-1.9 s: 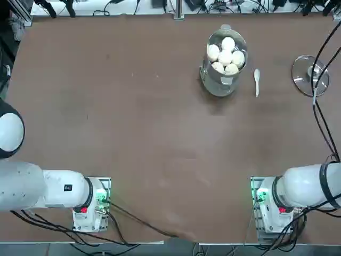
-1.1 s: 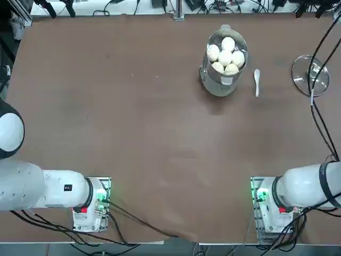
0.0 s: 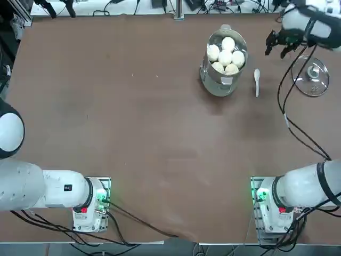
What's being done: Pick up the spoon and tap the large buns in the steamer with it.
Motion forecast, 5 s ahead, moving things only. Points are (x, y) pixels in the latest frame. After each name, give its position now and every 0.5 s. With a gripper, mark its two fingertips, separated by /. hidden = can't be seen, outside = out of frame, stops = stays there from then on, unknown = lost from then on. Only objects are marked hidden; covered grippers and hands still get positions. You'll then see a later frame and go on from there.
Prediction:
right gripper: (266, 54)/(282, 58) (259, 69)/(273, 71) (255, 75)/(267, 78) (253, 81)/(264, 83) (252, 84)/(263, 86) (252, 86)/(262, 88) (253, 86)/(261, 89) stops

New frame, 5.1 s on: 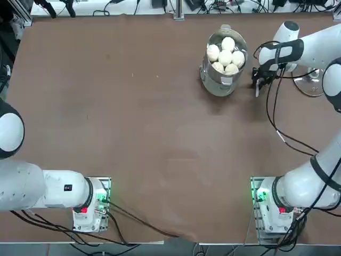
white plastic spoon: (257, 82) (257, 82) (258, 82) (258, 82) (258, 82) (258, 82) (260, 79) (264, 67) (269, 45) (256, 36) (234, 45)
right gripper: (254, 87)/(259, 90) (254, 87)/(259, 89) (254, 87)/(259, 89) (254, 87)/(259, 89) (254, 87)/(259, 89) (255, 87)/(259, 89) (256, 83)/(261, 85) (261, 72)/(265, 73) (265, 50)/(270, 53) (251, 40)/(257, 43) (230, 47)/(236, 50)

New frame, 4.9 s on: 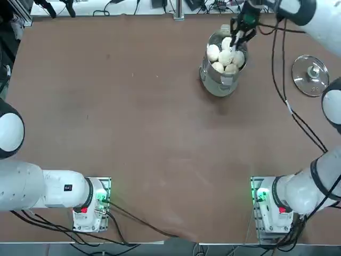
white plastic spoon: (235, 44) (232, 48) (229, 51) (227, 54) (227, 54) (226, 54) (226, 54) (226, 54) (227, 50) (237, 45) (256, 43)
right gripper: (231, 46)/(237, 49) (228, 50)/(233, 53) (224, 55)/(229, 57) (221, 58)/(226, 60) (221, 57)/(226, 60) (221, 57)/(226, 60) (221, 57)/(226, 60) (221, 58)/(226, 60) (223, 55)/(228, 58) (232, 50)/(237, 52) (252, 46)/(258, 47)

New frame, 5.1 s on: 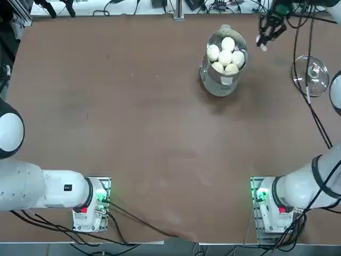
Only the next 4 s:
white plastic spoon: (261, 43) (279, 48) (275, 58) (265, 68) (259, 76) (258, 80) stops
right gripper: (258, 45)/(264, 45) (277, 51)/(282, 50) (273, 62)/(278, 60) (263, 71)/(269, 70) (257, 79)/(262, 79) (255, 77)/(263, 80) (261, 60)/(273, 65) (280, 23)/(295, 26) outside

